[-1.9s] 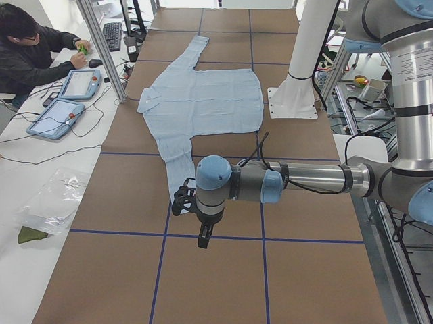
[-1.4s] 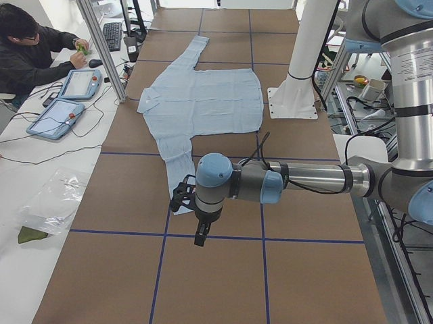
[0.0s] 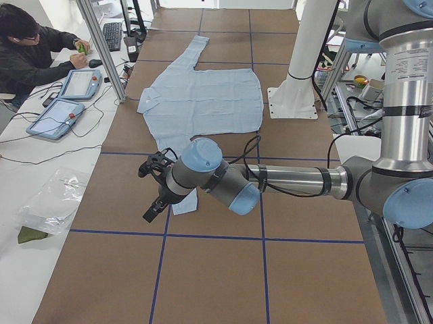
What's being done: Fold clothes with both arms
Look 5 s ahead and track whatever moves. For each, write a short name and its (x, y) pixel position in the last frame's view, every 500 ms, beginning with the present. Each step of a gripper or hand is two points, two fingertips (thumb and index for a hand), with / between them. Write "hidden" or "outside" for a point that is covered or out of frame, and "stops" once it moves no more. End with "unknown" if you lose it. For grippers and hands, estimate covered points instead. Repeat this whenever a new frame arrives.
hand on the left: (83, 54)/(87, 56) (82, 54)/(86, 56) (81, 54)/(85, 55) (80, 53)/(84, 55) (79, 53)/(84, 54) (79, 53)/(83, 54) (79, 53)/(83, 54) (79, 53)/(83, 54) (79, 53)/(83, 54) (76, 49)/(80, 50) (76, 49)/(79, 50)
robot's right gripper: (204, 1)/outside (199, 10)/(197, 5) (198, 30)/(197, 25) (200, 35)/(199, 31) (200, 37)/(198, 33) (199, 38)/(197, 34) (198, 36)/(196, 32) stops

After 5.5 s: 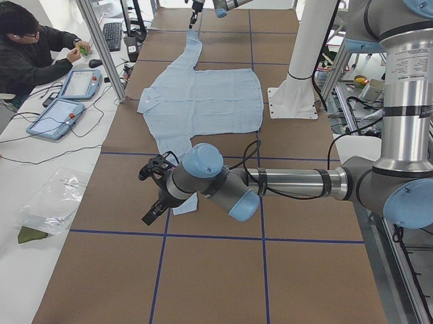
robot's left gripper: (147, 220)/(166, 201) (148, 220)/(166, 201) (149, 221)/(167, 202) (149, 222)/(168, 203) (149, 223)/(167, 203) (150, 223)/(168, 204) (150, 224)/(168, 205) (150, 225)/(168, 206) (147, 228)/(165, 209) (156, 218)/(172, 199) (169, 215)/(180, 195)
robot's right gripper: (190, 28)/(190, 28) (183, 26)/(183, 26) (175, 49)/(175, 49) (171, 66)/(171, 66) (169, 75)/(169, 75) (171, 88)/(171, 88) (175, 96)/(175, 96) (173, 99)/(176, 93) (165, 90)/(170, 82) (165, 63)/(167, 55) (173, 33)/(172, 27)

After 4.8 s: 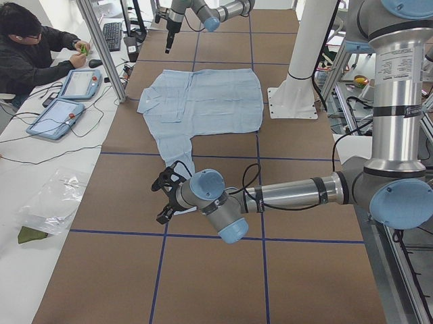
robot's left gripper: (163, 216)/(177, 197) (171, 212)/(181, 193) (178, 208)/(184, 189) (186, 204)/(188, 192) (190, 207)/(192, 195) (193, 208)/(196, 196) (194, 210)/(197, 198) (194, 210)/(196, 199) (196, 206)/(196, 206) (192, 188)/(192, 188) (176, 147)/(176, 147)
robot's right gripper: (169, 46)/(169, 38) (180, 24)/(178, 19) (184, 20)/(182, 15) stops

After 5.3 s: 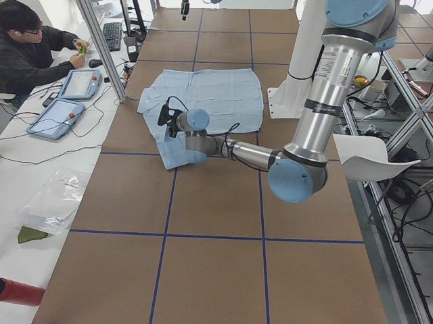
robot's left gripper: (170, 116)/(170, 116) (175, 89)/(175, 89) (187, 75)/(187, 75) (194, 76)/(194, 76) (198, 76)/(199, 76) (197, 80)/(201, 68) (198, 92)/(203, 80) (210, 107)/(215, 94) (240, 124)/(241, 109) (259, 130)/(258, 117) (261, 132)/(260, 123)
robot's right gripper: (184, 20)/(183, 15) (184, 20)/(183, 15) (184, 20)/(183, 15) (184, 20)/(183, 15) (184, 21)/(183, 15) (184, 21)/(183, 16) (187, 31)/(187, 26) (210, 44)/(211, 38) (231, 55)/(233, 50) (235, 58)/(237, 52) (235, 58)/(237, 52)

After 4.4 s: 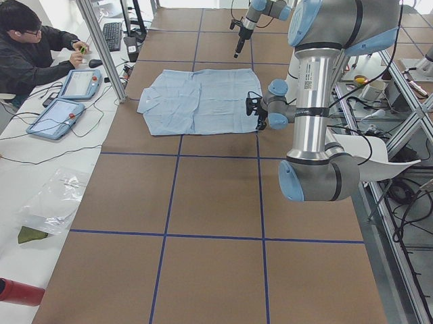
robot's left gripper: (256, 129)/(255, 115) (261, 132)/(260, 122) (259, 132)/(258, 125) (256, 133)/(255, 127) (256, 129)/(255, 127) (255, 124)/(255, 124) stops
robot's right gripper: (235, 58)/(237, 52) (235, 58)/(237, 52) (235, 58)/(236, 52) (235, 58)/(236, 52) (235, 58)/(237, 52) (237, 59)/(238, 53) (241, 59)/(242, 54) (245, 64)/(247, 59) (247, 69)/(248, 65) (247, 72)/(247, 69) (246, 70)/(247, 70)

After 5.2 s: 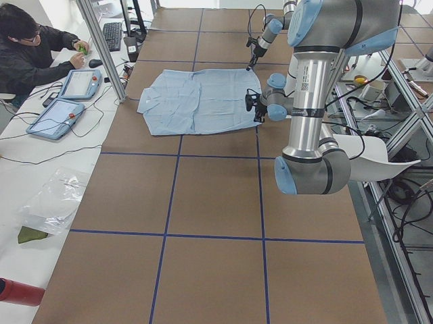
light blue long-sleeved shirt: (200, 102) (203, 96) (206, 91) (204, 94) (201, 96) (199, 97) (197, 99) stops
robot's left gripper: (255, 121)/(255, 121) (255, 112)/(255, 112) (265, 83)/(265, 83) (252, 81)/(252, 81) (219, 89)/(219, 88) (197, 100)/(197, 100) (185, 118)/(185, 118) (180, 128)/(180, 128) (175, 121)/(175, 121) (174, 123)/(174, 122) (179, 127)/(184, 116)
robot's right gripper: (247, 70)/(247, 70) (250, 64)/(250, 64) (256, 43)/(256, 43) (250, 38)/(250, 38) (224, 43)/(224, 43) (202, 48)/(202, 48) (189, 59)/(189, 59) (184, 63)/(184, 63) (179, 62)/(180, 62) (180, 63)/(180, 63) (178, 64)/(181, 57)

